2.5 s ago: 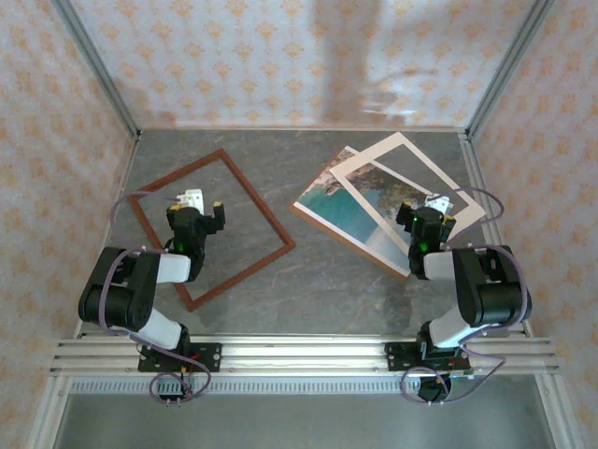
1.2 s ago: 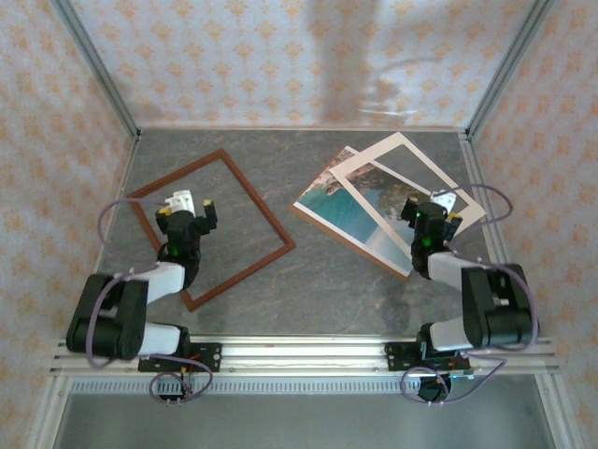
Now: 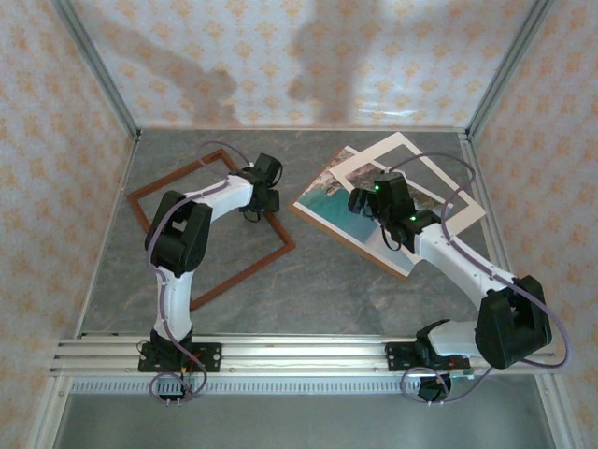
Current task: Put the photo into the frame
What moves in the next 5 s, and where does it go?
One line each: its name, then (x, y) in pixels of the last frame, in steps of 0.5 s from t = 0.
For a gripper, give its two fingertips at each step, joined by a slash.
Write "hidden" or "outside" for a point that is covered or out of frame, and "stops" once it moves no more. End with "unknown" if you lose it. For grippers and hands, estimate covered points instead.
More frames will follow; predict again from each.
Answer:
brown wooden picture frame: (209, 224) (209, 224) (230, 223) (238, 223) stops
clear plastic sheet: (385, 205) (385, 205) (385, 205) (390, 206) (389, 209) (386, 212) (383, 216) (377, 220) stops
robot's left gripper: (250, 204)/(270, 204) (256, 206)/(270, 207) (283, 222)/(290, 223) (289, 231)/(296, 233) (284, 216)/(304, 220) (272, 215)/(299, 221) (268, 214)/(297, 219) (271, 220)/(299, 219) (289, 225)/(315, 223) (294, 219)/(320, 218) (321, 220)/(345, 221)
robot's right gripper: (358, 197)/(388, 204) (356, 202)/(386, 209) (362, 201)/(395, 208) (366, 202)/(399, 207) (387, 195)/(416, 205) (389, 215)/(416, 230) (358, 222)/(382, 239) (363, 201)/(385, 218) (384, 205)/(407, 219) (367, 220)/(391, 233) (410, 198)/(432, 214)

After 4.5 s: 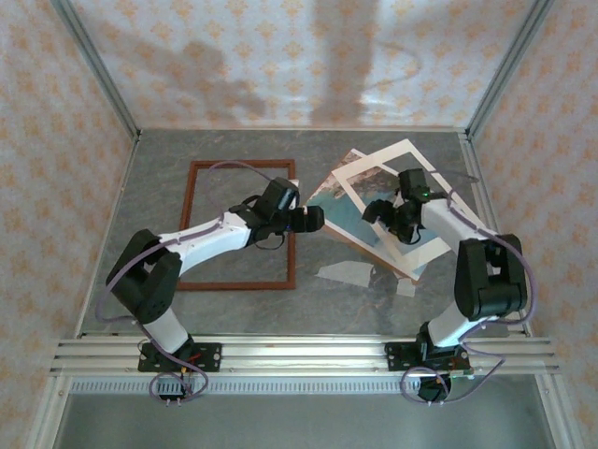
robot's left gripper: (294, 219)/(320, 218) (321, 220)/(345, 221) (321, 230)/(344, 232) stops
robot's right gripper: (368, 220)/(392, 233) (410, 198)/(432, 214) (406, 197)/(426, 212) (402, 198)/(421, 212) (395, 200)/(410, 215) (408, 201)/(428, 217) (406, 191)/(427, 206) (403, 192)/(420, 204) (394, 193)/(409, 208) (410, 208)/(431, 225) (397, 227)/(421, 244)

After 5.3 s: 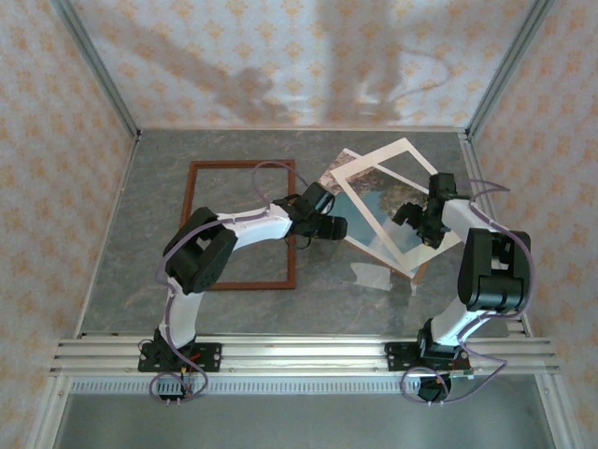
clear plastic sheet: (376, 221) (374, 220) (373, 219) (372, 218) (372, 217) (371, 217) (360, 210) (316, 205) (268, 212) (256, 214) (244, 217)
robot's left gripper: (318, 228)/(341, 230) (311, 229)/(335, 230) (316, 228)/(338, 227) (316, 225)/(338, 222) (326, 220)/(345, 214) (333, 221)/(340, 218) (329, 213)/(329, 213) (284, 197)/(284, 197) (232, 217)/(232, 217) (215, 217)/(215, 217) (214, 214)/(214, 214)
robot's right gripper: (399, 223)/(423, 239) (399, 223)/(421, 237) (399, 222)/(419, 237) (400, 223)/(419, 237) (400, 223)/(419, 237) (400, 223)/(419, 237) (403, 213)/(423, 227) (401, 202)/(422, 217) (373, 203)/(395, 214) (363, 203)/(386, 213) (361, 203)/(385, 213)

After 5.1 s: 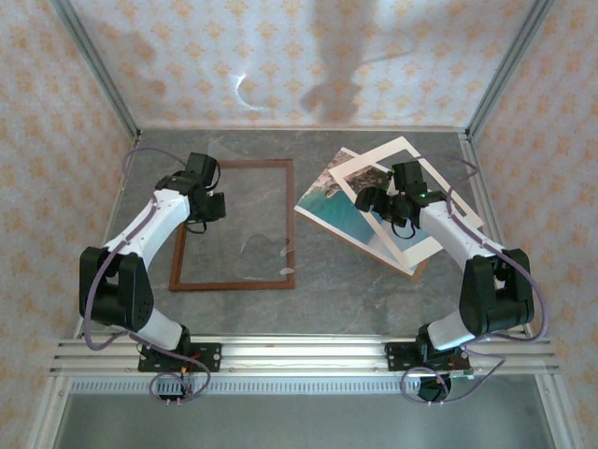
robot's left gripper: (212, 214)/(212, 214) (211, 217)/(211, 217) (211, 216)/(211, 216) (211, 218)/(211, 218) (209, 218)/(209, 218) (209, 218)/(209, 218) (209, 220)/(209, 220) (208, 222)/(208, 222) (205, 224)/(205, 224) stops

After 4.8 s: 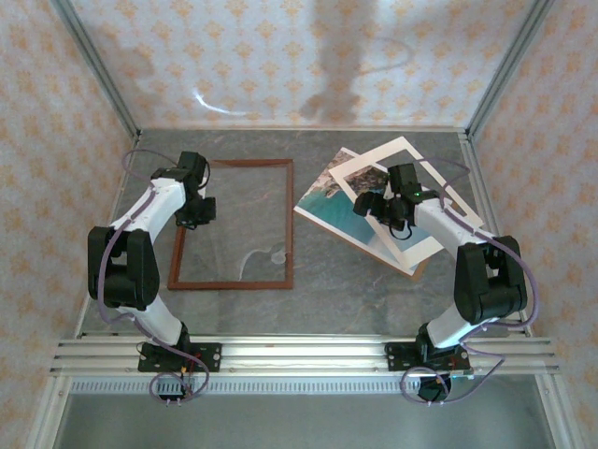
robot's left gripper: (202, 222)/(202, 222) (200, 222)/(200, 222) (200, 222)/(200, 222) (199, 223)/(199, 223) (200, 224)/(200, 224) (202, 224)/(202, 224) (195, 227)/(210, 225) (185, 231)/(211, 227) (178, 231)/(207, 226) (184, 220)/(209, 208) (250, 209)/(272, 198)
robot's right gripper: (359, 209)/(383, 219) (359, 209)/(383, 219) (359, 209)/(383, 219) (359, 209)/(383, 219) (359, 209)/(383, 219) (358, 211)/(383, 220) (358, 211)/(382, 220) (357, 211)/(382, 220) (357, 211)/(382, 220) (347, 214)/(372, 222) (371, 192)/(399, 201)

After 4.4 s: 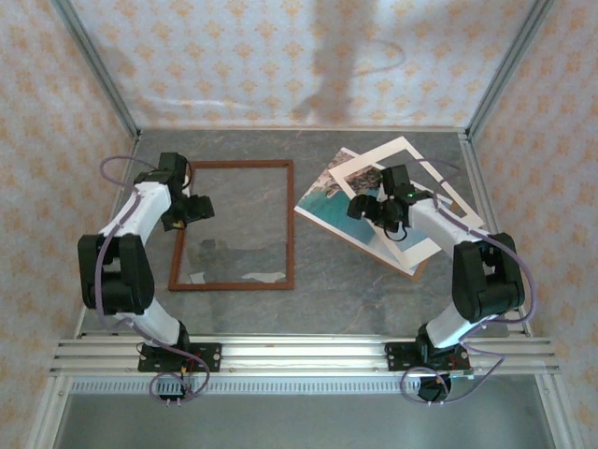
white mat border: (406, 199) (406, 199) (406, 199) (406, 199) (400, 201) (395, 204) stops
coastal landscape photo: (376, 208) (376, 208) (376, 208) (376, 208) (368, 207) (363, 206) stops
brown backing board: (378, 210) (378, 210) (378, 210) (378, 210) (371, 210) (365, 210) stops
robot's left gripper: (180, 224)/(206, 216) (234, 207)/(256, 194) (275, 217)/(297, 209) (279, 224)/(300, 216) (280, 226)/(301, 218) (286, 232)/(307, 226) (331, 226)/(354, 227) (354, 229)/(376, 234) stops
robot's right gripper: (353, 213)/(377, 221) (363, 195)/(391, 203) (372, 231)/(401, 239) (374, 246)/(403, 255) (366, 251)/(393, 261) (338, 244)/(361, 254) (420, 173)/(442, 190) (422, 177)/(447, 189) (420, 183)/(445, 192) (423, 187)/(440, 194) (421, 191)/(434, 195)

